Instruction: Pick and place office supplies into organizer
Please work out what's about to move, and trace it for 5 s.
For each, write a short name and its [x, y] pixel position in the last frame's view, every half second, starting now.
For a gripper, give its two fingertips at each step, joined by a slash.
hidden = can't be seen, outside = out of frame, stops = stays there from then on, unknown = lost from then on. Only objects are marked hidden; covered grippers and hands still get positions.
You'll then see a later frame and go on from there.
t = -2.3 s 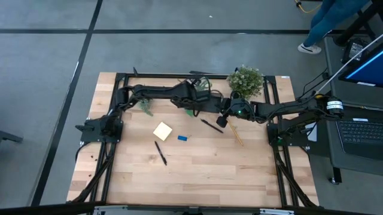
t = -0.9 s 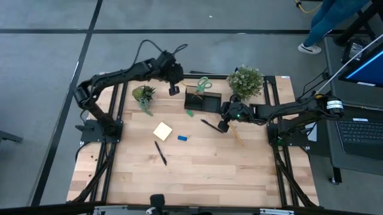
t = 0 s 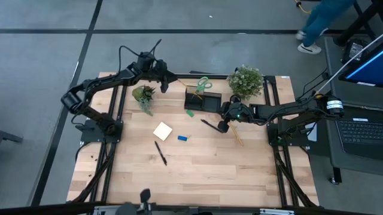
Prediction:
robot's left gripper: [177, 76]/[178, 79] [174, 72]/[175, 73] [175, 76]/[175, 76] [178, 80]/[178, 80] [184, 80]/[184, 80] [191, 85]/[191, 85] [193, 86]/[193, 86] [190, 83]/[190, 84] [181, 76]/[182, 79] [177, 79]/[179, 81] [177, 82]/[179, 84]

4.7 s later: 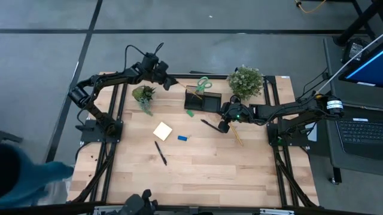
robot's left gripper: [176, 81]/[178, 83] [178, 81]/[179, 83] [178, 81]/[179, 83] [178, 82]/[179, 82] [179, 80]/[179, 80] [177, 80]/[177, 80] [180, 83]/[180, 83] [180, 83]/[181, 85] [177, 77]/[178, 81] [175, 86]/[175, 86] [174, 103]/[174, 103]

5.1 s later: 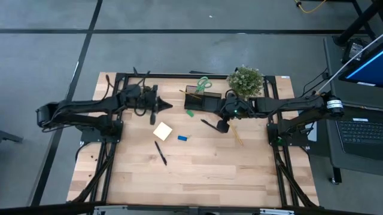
robot's left gripper: [173, 106]/[173, 106] [171, 120]/[171, 120] [163, 126]/[163, 127] [162, 128]/[163, 131] [155, 127]/[157, 130] [153, 126]/[157, 129] [156, 128]/[160, 131] [156, 130]/[159, 133] [156, 133]/[159, 135] [159, 134]/[159, 134] [160, 133]/[160, 133]
robot's right gripper: [214, 113]/[214, 113] [213, 118]/[213, 118] stops

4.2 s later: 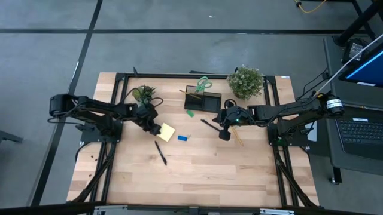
robot's left gripper: [157, 133]/[159, 135] [160, 134]/[160, 134] [161, 131]/[161, 131] [162, 130]/[162, 130] [166, 129]/[166, 129] [168, 133]/[168, 133] [174, 137]/[174, 137] [176, 130]/[176, 134] [176, 132]/[176, 137] [173, 126]/[172, 131] [169, 123]/[167, 127]

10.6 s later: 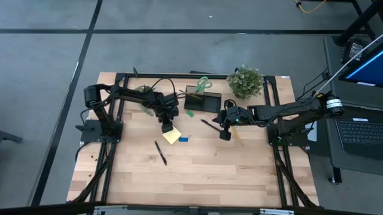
yellow sticky note pad: [172, 135] [171, 137] [174, 130] [180, 121] [179, 118] [179, 115] stops
robot's left gripper: [171, 128]/[172, 131] [171, 130]/[171, 130] [173, 122]/[173, 122] [178, 114]/[178, 114] [181, 111]/[181, 112] [181, 112]/[181, 112] [171, 106]/[171, 106] stops
robot's right gripper: [213, 121]/[213, 121] [213, 121]/[213, 121] [213, 121]/[213, 121] [210, 120]/[210, 120] [205, 124]/[205, 123] [203, 126]/[203, 123] [190, 127]/[189, 122] [183, 126]/[182, 122] [184, 122]/[183, 118] [183, 120]/[182, 116] [185, 118]/[184, 115]

